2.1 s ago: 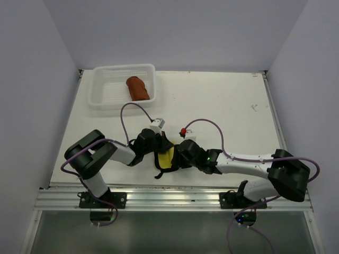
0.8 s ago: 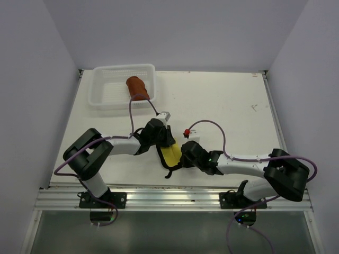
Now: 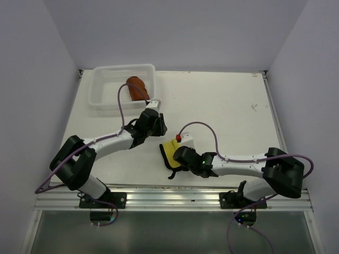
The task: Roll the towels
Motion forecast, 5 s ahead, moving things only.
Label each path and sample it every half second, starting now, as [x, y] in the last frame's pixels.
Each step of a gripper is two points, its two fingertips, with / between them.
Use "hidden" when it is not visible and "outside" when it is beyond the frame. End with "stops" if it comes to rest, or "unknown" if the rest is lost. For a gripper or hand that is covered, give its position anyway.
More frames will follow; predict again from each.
yellow towel with black trim: [172, 155] [169, 156] [167, 157] [165, 158] [165, 159] [165, 159] [165, 160] [165, 160] stops
robot's left gripper: [162, 129]/[166, 129] [159, 126]/[164, 126] [157, 125]/[162, 125] [159, 127]/[164, 128] [167, 136]/[170, 137] [168, 151]/[170, 151] [167, 153]/[169, 153] [168, 153]/[170, 153] [165, 152]/[167, 152] stops
robot's right gripper: [183, 161]/[184, 161] [178, 162]/[179, 162] [175, 164]/[175, 163] [173, 166]/[174, 165] [173, 166]/[173, 165] [173, 166]/[173, 165] [174, 165]/[175, 164] [176, 164]/[182, 159] [173, 160]/[181, 158] [171, 166]/[178, 165] [173, 167]/[181, 165]

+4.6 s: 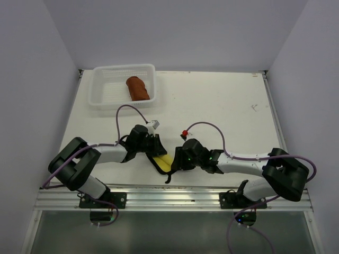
yellow towel with black trim: [163, 161] [163, 161] [163, 161] [163, 161] [162, 161] [162, 161] [164, 157] [160, 162] [157, 164] [157, 166] [157, 167]
robot's left gripper: [164, 152]/[166, 152] [164, 152]/[165, 152] [164, 152]/[165, 152] [164, 152]/[165, 152] [164, 152]/[165, 152] [163, 150]/[165, 150] [161, 129]/[164, 129] [159, 135]/[162, 135] [156, 138]/[160, 138] [151, 158]/[154, 158] [154, 158]/[156, 157]
robot's right gripper: [171, 167]/[178, 166] [171, 163]/[180, 161] [173, 160]/[180, 159] [173, 163]/[179, 162] [171, 167]/[176, 166] [171, 167]/[171, 166] [175, 163]/[176, 162] [169, 167]/[169, 167] [167, 170]/[167, 169] [166, 170]/[166, 169] [165, 170]/[169, 166]

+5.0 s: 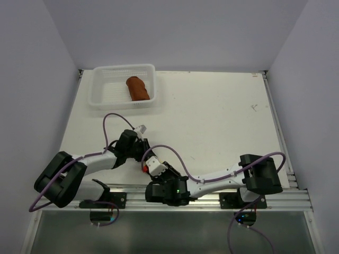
yellow towel with black trim: [157, 167] [158, 169] [158, 169] [157, 170] [158, 165] [165, 152] [166, 155] stops
robot's left gripper: [154, 157]/[156, 157] [153, 157]/[155, 157] [153, 157]/[155, 156] [153, 156]/[155, 156] [153, 136]/[156, 135] [155, 124]/[158, 124] [154, 132]/[157, 131] [156, 141]/[159, 140] [159, 146]/[162, 146] stops
robot's right gripper: [164, 170]/[169, 166] [165, 165]/[172, 160] [158, 169]/[165, 164] [160, 169]/[161, 168] [163, 164]/[164, 163] [169, 152]/[170, 152] [167, 158]/[168, 157] [165, 159]/[166, 158] [165, 160]/[166, 159] [165, 160]/[166, 159] [164, 161]/[168, 157]

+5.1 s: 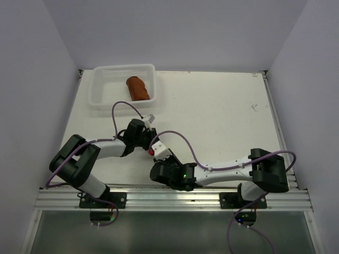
yellow towel with black trim: [166, 158] [166, 158] [165, 159] [165, 158] [164, 158] [163, 159] [160, 159] [158, 155] [155, 154] [154, 154] [153, 152]
robot's left gripper: [161, 147]/[164, 147] [161, 147]/[163, 147] [161, 147]/[163, 147] [161, 147]/[163, 147] [161, 147]/[163, 147] [160, 147]/[163, 146] [145, 143]/[157, 142] [138, 143]/[154, 141] [140, 143]/[157, 140] [149, 153]/[165, 152] [153, 153]/[163, 153]
robot's right gripper: [166, 159]/[170, 156] [169, 155]/[173, 154] [168, 163]/[174, 162] [169, 163]/[179, 162] [166, 167]/[176, 166] [168, 168]/[170, 168] [164, 167]/[166, 167] [161, 162]/[163, 161] [157, 164]/[159, 163] [158, 163]/[160, 162] [155, 164]/[157, 163]

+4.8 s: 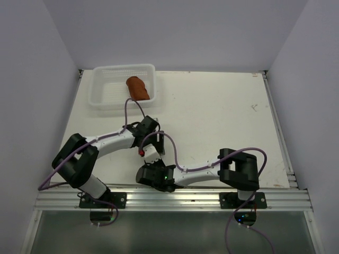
yellow towel with black trim: [153, 152] [153, 151] [152, 151] [136, 122] [120, 93] [113, 88] [118, 94] stops
robot's left gripper: [151, 154]/[164, 153] [157, 153]/[159, 153] [153, 147]/[155, 147] [145, 118]/[148, 118] [116, 68]/[119, 68] [113, 87]/[116, 86] [118, 95]/[123, 94] [117, 95]/[126, 92] [115, 96]/[126, 92] [113, 96]/[126, 91] [111, 92]/[125, 87]
robot's right gripper: [156, 165]/[157, 164] [155, 161]/[159, 159] [163, 157]/[174, 153] [173, 153]/[184, 151] [178, 146]/[190, 145] [180, 146]/[191, 145] [177, 147]/[188, 146] stops

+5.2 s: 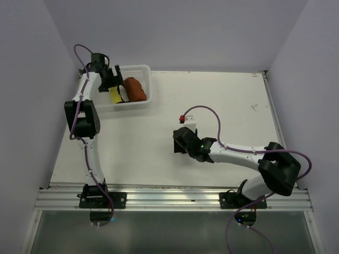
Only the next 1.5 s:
robot's left gripper: [110, 91]/[124, 86] [102, 87]/[118, 82] [117, 104]/[134, 103] [120, 106]/[138, 107]
robot's right gripper: [176, 145]/[186, 143] [180, 133]/[191, 133] [199, 110]/[214, 113] [205, 104]/[223, 107]

